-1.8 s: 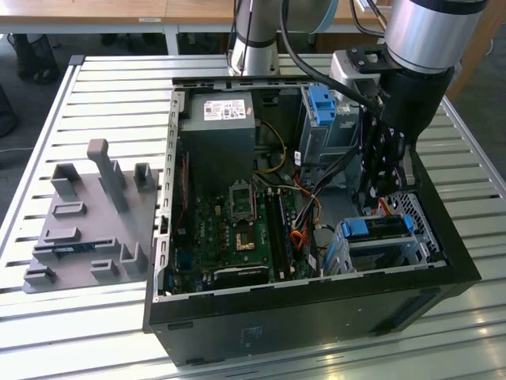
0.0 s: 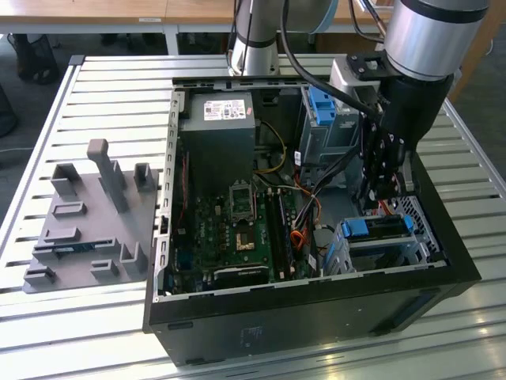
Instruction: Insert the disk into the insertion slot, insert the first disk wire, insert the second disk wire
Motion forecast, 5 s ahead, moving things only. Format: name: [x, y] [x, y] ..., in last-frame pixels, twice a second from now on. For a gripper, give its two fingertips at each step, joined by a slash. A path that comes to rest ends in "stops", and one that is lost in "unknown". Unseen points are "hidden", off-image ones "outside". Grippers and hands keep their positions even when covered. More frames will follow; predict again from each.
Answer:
gripper: [369, 196]/[372, 202] [369, 197]/[373, 203] [366, 192]/[369, 198] [365, 188]/[368, 194] [367, 190]/[370, 196] [370, 195]/[373, 201] [372, 197]/[375, 203] [372, 195]/[375, 202] [375, 199]/[378, 205] [377, 202]/[380, 209] [378, 204]/[381, 211]

